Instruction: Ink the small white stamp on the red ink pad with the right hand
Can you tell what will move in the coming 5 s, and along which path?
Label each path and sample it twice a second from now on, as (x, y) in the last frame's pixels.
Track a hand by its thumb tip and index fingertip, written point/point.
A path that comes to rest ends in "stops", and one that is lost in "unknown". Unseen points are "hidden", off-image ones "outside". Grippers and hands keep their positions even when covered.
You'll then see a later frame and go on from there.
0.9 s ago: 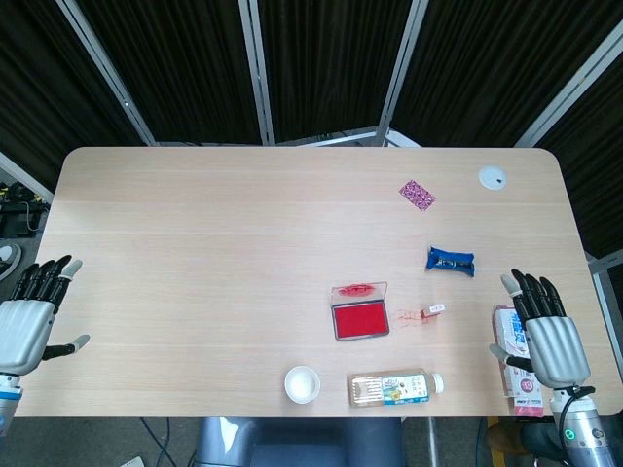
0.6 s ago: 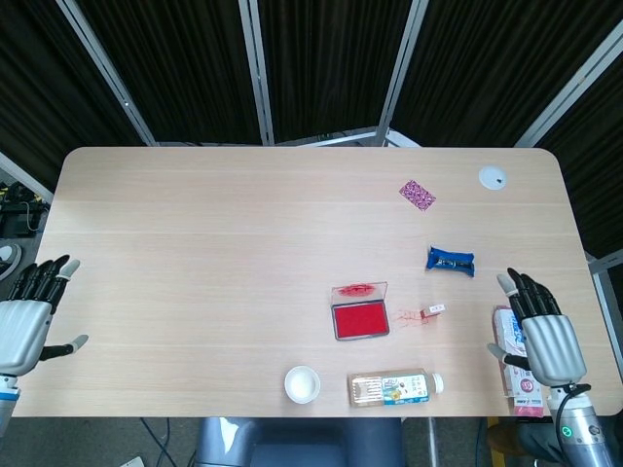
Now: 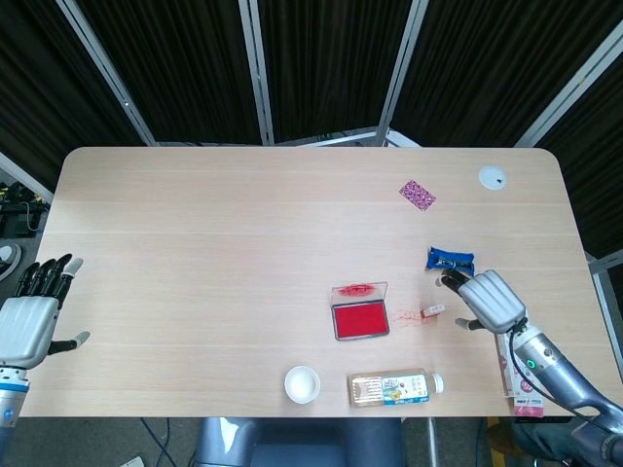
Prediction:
small white stamp: (433, 311) (433, 311) (433, 311) (433, 312) (426, 310) (394, 316) (372, 322) (368, 317) (368, 318) (370, 321) (382, 310)
right robot hand: (458, 321)/(438, 282) (443, 327)/(422, 299) (442, 322)/(425, 303) (437, 316)/(426, 304) (430, 314)/(422, 302) (400, 320)/(389, 307) (377, 326)/(361, 315) (373, 321)/(358, 310) (372, 322)/(357, 311) (375, 325)/(360, 315) (387, 313)/(373, 302)

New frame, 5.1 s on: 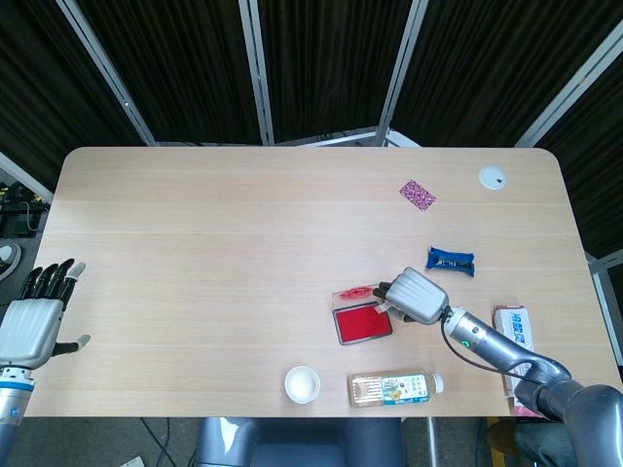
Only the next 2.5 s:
small white stamp: (385, 306) (418, 306) stops
right robot hand: (389, 310)/(376, 299) (422, 309)/(410, 297) (425, 312)/(416, 299) (428, 313)/(416, 299) (428, 312)/(415, 295) (429, 310)/(413, 292)

